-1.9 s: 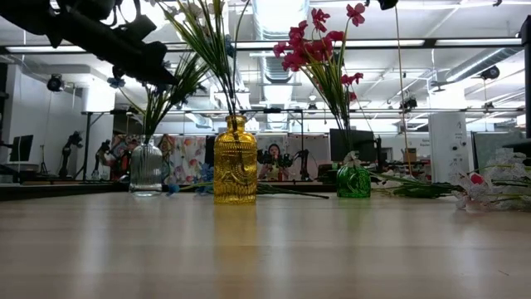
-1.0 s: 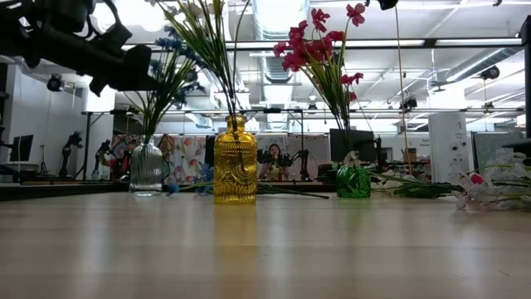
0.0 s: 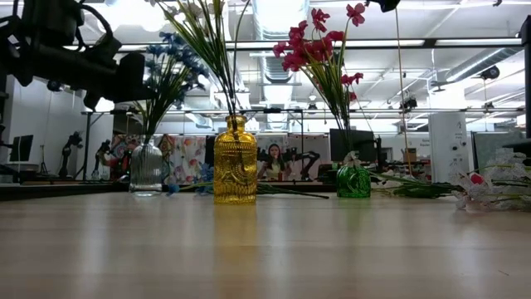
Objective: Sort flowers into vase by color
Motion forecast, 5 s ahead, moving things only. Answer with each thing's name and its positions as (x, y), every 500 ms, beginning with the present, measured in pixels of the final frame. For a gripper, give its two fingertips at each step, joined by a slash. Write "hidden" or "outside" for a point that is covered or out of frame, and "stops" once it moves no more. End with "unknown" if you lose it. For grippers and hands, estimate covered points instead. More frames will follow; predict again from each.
blue flower bunch: (169, 96) (169, 100) (169, 102) (169, 104) (170, 106) stops
robot's left gripper: (155, 95)/(155, 95) (154, 102)/(154, 102) (153, 104)/(153, 104) (153, 105)/(153, 105) (153, 109)/(153, 109) (153, 113)/(153, 113) (152, 113)/(152, 113) (150, 116)/(155, 113) (149, 126)/(157, 121) (133, 130)/(142, 123) (108, 127)/(118, 120)
robot's right gripper: outside outside outside outside outside outside outside outside outside outside/(337, 5) (352, 29)/(353, 46)

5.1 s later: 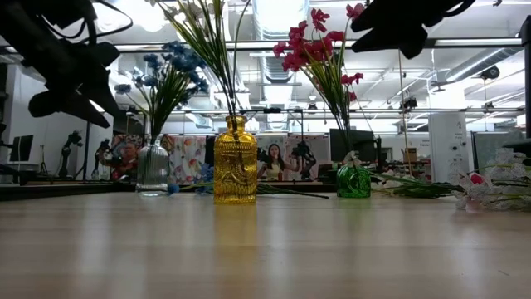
white flower bunch: (502, 184) (502, 184) (502, 184) (502, 184) (502, 184) (495, 187) (499, 185) (469, 126) (339, 43) (280, 17) (269, 30)
robot's left gripper: (107, 126)/(117, 118) (96, 125)/(106, 116) (111, 111)/(118, 99) (123, 109)/(127, 95) (126, 119)/(131, 106) (132, 121)/(138, 110) (131, 129)/(136, 120) (130, 131)/(134, 122) (127, 133)/(130, 126) stops
robot's right gripper: (354, 30)/(355, 48) (399, 41)/(394, 69) (496, 107)/(502, 126) outside outside outside outside (498, 142)/(498, 142) outside outside outside

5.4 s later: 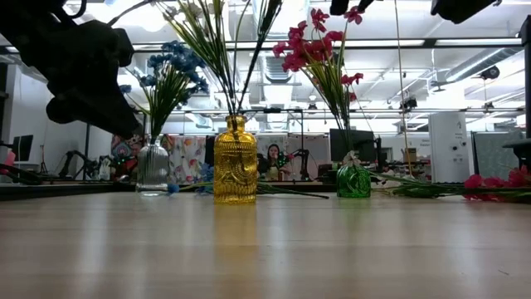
white flower bunch: (260, 40) (258, 47) (258, 50) (257, 51) (257, 53) (248, 55) (237, 61) (236, 78) (235, 84) (234, 87) (233, 90)
robot's left gripper: (129, 136)/(133, 129) (130, 135)/(134, 128) (130, 135)/(134, 128) (130, 135)/(134, 128) (131, 134)/(136, 127) (133, 133)/(138, 126) (133, 133)/(138, 126) (133, 133)/(138, 126) (128, 137)/(132, 128) (90, 148)/(93, 134) (82, 155)/(83, 143)
robot's right gripper: outside outside outside outside outside outside/(266, 1) (240, 12)/(249, 20) (245, 38)/(255, 42) (272, 20)/(279, 27) (350, 57)/(352, 70) (445, 125)/(449, 124)

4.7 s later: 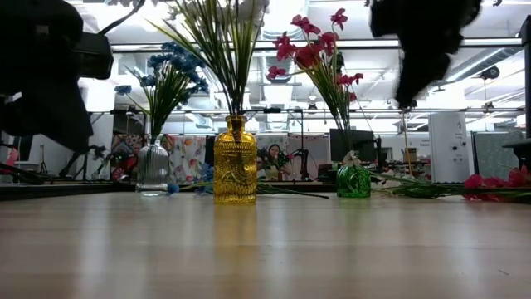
pale blossom branch: (431, 183) (431, 183) (431, 183) (431, 183) (431, 183) (431, 183) (431, 183) (429, 185) (426, 190) stops
robot's left gripper: (84, 151)/(86, 137) (77, 156)/(79, 143) (42, 163)/(41, 149) (53, 86)/(39, 65) outside outside outside outside outside outside outside
robot's right gripper: (393, 96)/(395, 104) (448, 132)/(453, 128) (499, 132)/(499, 133) (507, 132)/(506, 132) (515, 143)/(515, 141) (449, 169)/(455, 163) (442, 186)/(448, 180) (437, 198)/(444, 192) (434, 190)/(441, 191) (479, 148)/(488, 152) outside

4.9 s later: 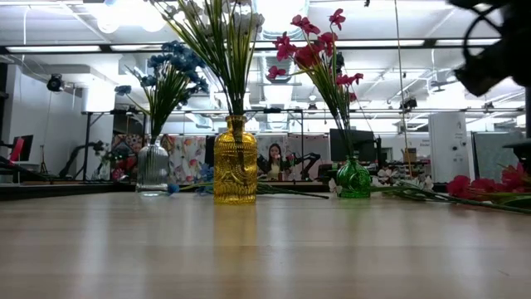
red flower bunch: (496, 188) (496, 188) (494, 188) (485, 183) (443, 106) (401, 44) (365, 42) (358, 63) (354, 76) (352, 83) (355, 91)
pale blossom branch: (425, 192) (425, 192) (425, 192) (407, 193) stops
robot's right gripper: outside outside outside outside outside (398, 32)/(399, 34) (364, 30)/(365, 30) (351, 53)/(352, 53) (353, 62)/(354, 63) (349, 75)/(349, 75) (350, 85)/(352, 85)

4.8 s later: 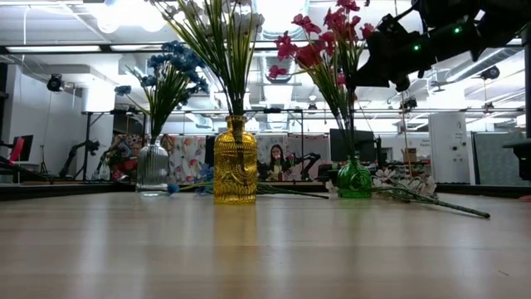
red flower bunch: (351, 88) (361, 94) (373, 99) (381, 101) stops
robot's right gripper: (349, 80)/(349, 80) (350, 88)/(356, 91) (365, 103)/(374, 106) (397, 112)/(406, 117) (416, 121)/(427, 130) (428, 132)/(432, 146) (354, 126)/(362, 133) (326, 158)/(342, 160) (313, 165)/(328, 167) (310, 187)/(326, 188) (307, 188)/(323, 187)

